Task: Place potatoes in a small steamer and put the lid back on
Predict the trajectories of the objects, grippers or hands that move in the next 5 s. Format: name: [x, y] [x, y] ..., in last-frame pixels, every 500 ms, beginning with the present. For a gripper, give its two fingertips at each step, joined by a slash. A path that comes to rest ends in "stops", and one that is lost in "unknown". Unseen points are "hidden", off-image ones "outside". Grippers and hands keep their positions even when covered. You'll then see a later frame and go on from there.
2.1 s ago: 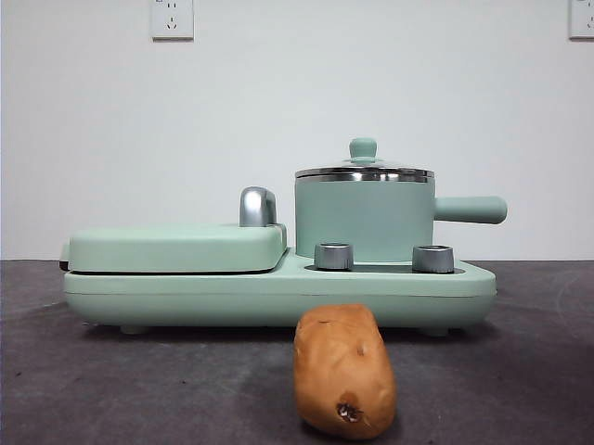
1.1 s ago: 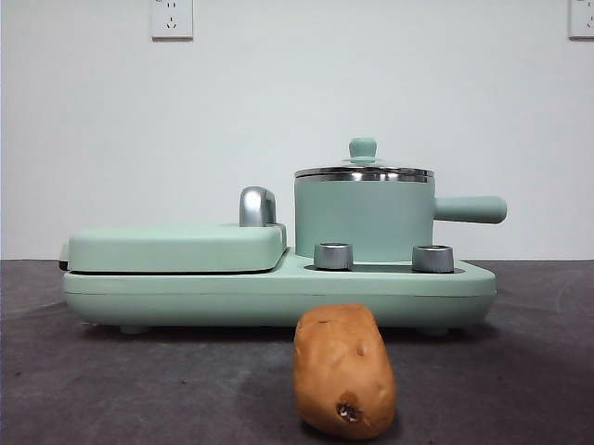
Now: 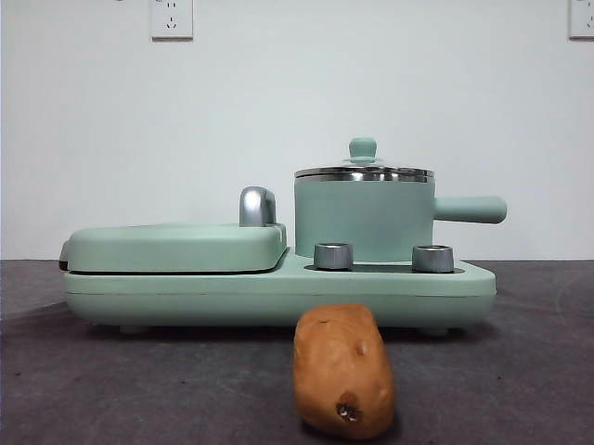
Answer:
glass lid with green knob: [364, 162] [364, 162] [364, 162] [364, 162] [364, 162] [364, 162] [364, 162] [364, 162] [364, 161] [359, 151] [314, 132]
left gripper: outside [121, 4]/[176, 0] [108, 28]/[165, 0] [137, 31]/[195, 0] [220, 52]/[283, 7] [298, 104]/[363, 54] [331, 140]/[396, 113] [341, 156]/[390, 143] [352, 154]/[377, 149] [347, 139]/[372, 134] [304, 119]/[327, 115]

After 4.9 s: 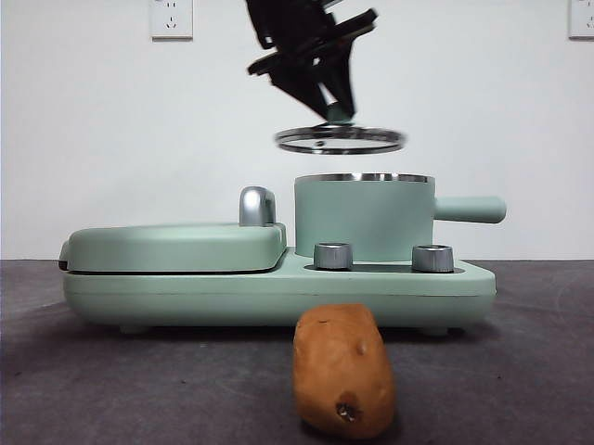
orange-brown potato: [344, 371] [344, 371] [344, 371] [344, 371] [344, 371] [325, 288] [317, 106] [372, 100] [368, 196] hidden hidden
glass lid with green knob: [340, 133] [213, 128] [153, 131] [149, 132] [149, 132] [150, 132] [152, 132] [154, 132] stops
left gripper: [329, 121]/[353, 116] [206, 113]/[229, 113] [146, 117]/[169, 118] [141, 117]/[165, 118] [142, 117]/[166, 118] [143, 117]/[167, 118] [144, 117]/[168, 118] [146, 117]/[170, 118] stops
right gripper: outside [506, 0]/[567, 26] [458, 28]/[543, 79] [296, 236]/[417, 256] [267, 329]/[396, 325] [274, 291]/[366, 278] [282, 105]/[349, 115] [347, 95]/[392, 109] [343, 188]/[382, 194] [339, 190]/[390, 198] [334, 120]/[394, 137]

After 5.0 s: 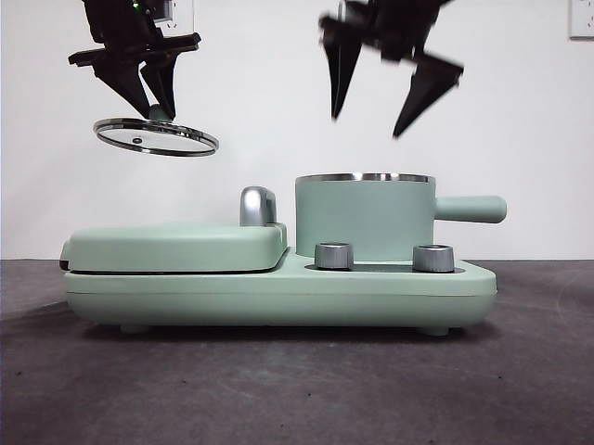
glass lid with green knob: [157, 133] [158, 133] [205, 129] [304, 118] [351, 122] [362, 151] [365, 160] stops
left gripper: [149, 118]/[174, 119] [150, 119]/[174, 119] [196, 112]/[221, 113] [291, 99]/[318, 98] [336, 108]/[363, 103] [348, 142]/[374, 136] [351, 153]/[378, 148] [353, 154]/[379, 149] [353, 153]/[380, 149] [353, 153]/[379, 149] [338, 139]/[394, 127]

